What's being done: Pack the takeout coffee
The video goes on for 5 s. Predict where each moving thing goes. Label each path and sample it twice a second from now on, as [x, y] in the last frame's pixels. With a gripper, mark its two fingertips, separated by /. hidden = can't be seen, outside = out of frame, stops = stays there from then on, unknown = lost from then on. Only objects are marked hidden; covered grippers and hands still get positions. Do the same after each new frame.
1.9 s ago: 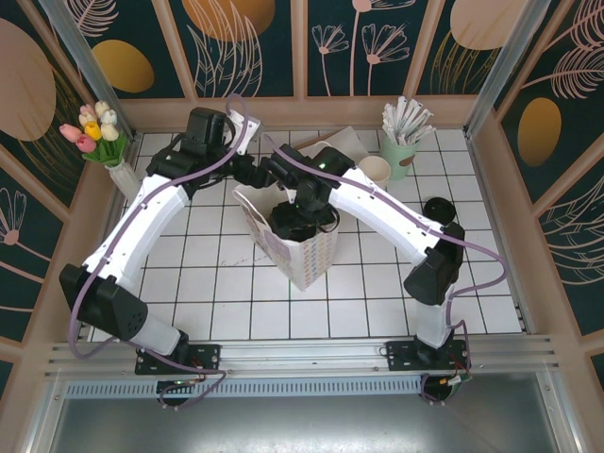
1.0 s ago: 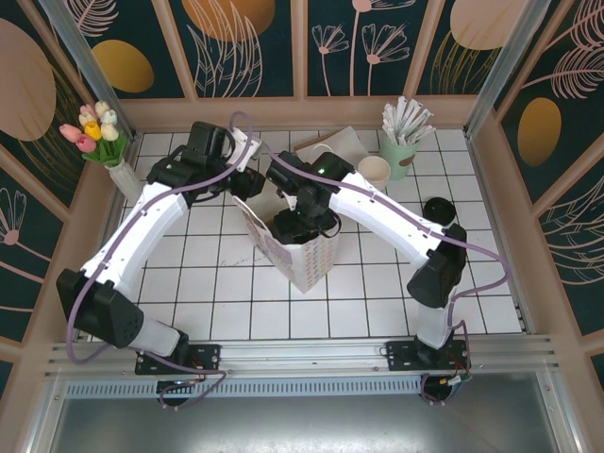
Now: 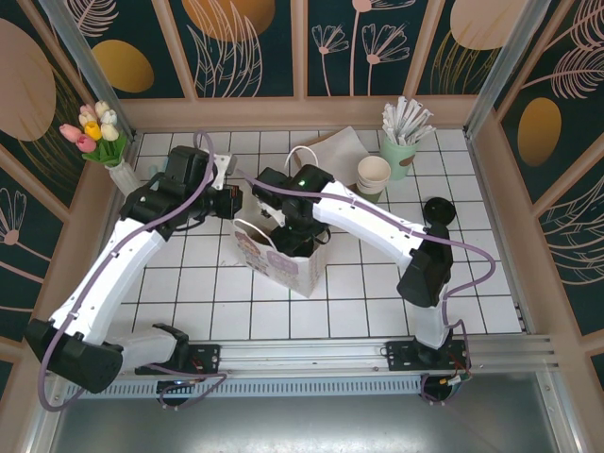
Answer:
white printed paper bag: [283, 234] [282, 234] [280, 233] [278, 233] [278, 229] [279, 228] [281, 224] stops
robot's left gripper: [240, 198]/[240, 198] [232, 199]/[232, 199] [232, 199]/[232, 199] [235, 196]/[235, 196] [233, 191]/[233, 191] stops

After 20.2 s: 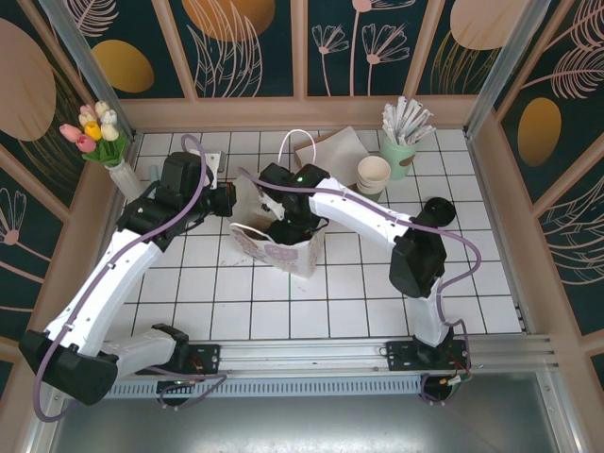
white printed paper bag: [279, 221] [280, 221] [280, 222] [279, 221] [279, 221] [278, 221] [279, 220] [282, 214] [287, 205] stops
coffee cup with black lid: [297, 240] [297, 240] [297, 241] [295, 237] [295, 236] [295, 235] [296, 235] [301, 227] [308, 217] hidden hidden
robot's left gripper: [232, 191]/[232, 191] [231, 190]/[232, 190] [231, 190]/[231, 190] [235, 192]/[235, 192] [233, 191]/[234, 191] [229, 190]/[229, 190] [234, 187]/[235, 187] [238, 187]/[239, 187] [246, 188]/[249, 187] [248, 184]/[259, 180] [212, 166]/[243, 157]
robot's right gripper: [279, 251]/[305, 230] [276, 245]/[302, 224] [274, 239]/[301, 216] [269, 232]/[296, 209] [264, 220]/[291, 197] [280, 201]/[309, 175] [331, 194]/[354, 200] [317, 200]/[319, 201] [335, 180]/[337, 180] [324, 171]/[333, 172] [390, 129]/[417, 136]

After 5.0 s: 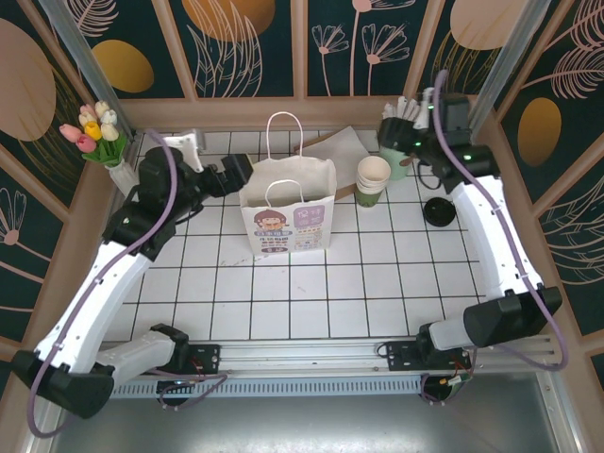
paper-wrapped straw: [408, 132] [408, 132] [408, 132] [408, 132] [408, 132] [406, 128] [403, 124] [387, 112] [361, 101] [350, 130] [301, 164]
robot's left gripper: [217, 168]/[247, 160] [188, 177]/[216, 157] [191, 177]/[219, 158] [192, 178]/[220, 158] [192, 178]/[220, 158] [192, 178]/[220, 158] [188, 179]/[215, 158] [186, 188]/[211, 164] [198, 192]/[222, 170] [206, 197]/[231, 177] [206, 203]/[232, 183]
robot's right gripper: [383, 130]/[411, 137] [424, 136]/[434, 140] [418, 126]/[425, 129] [416, 129]/[421, 131] [415, 129]/[420, 131] [416, 131]/[417, 131] [420, 108]/[420, 108] [403, 90]/[403, 90] [374, 93]/[375, 93] [355, 130]/[355, 130] [305, 161]/[305, 161]

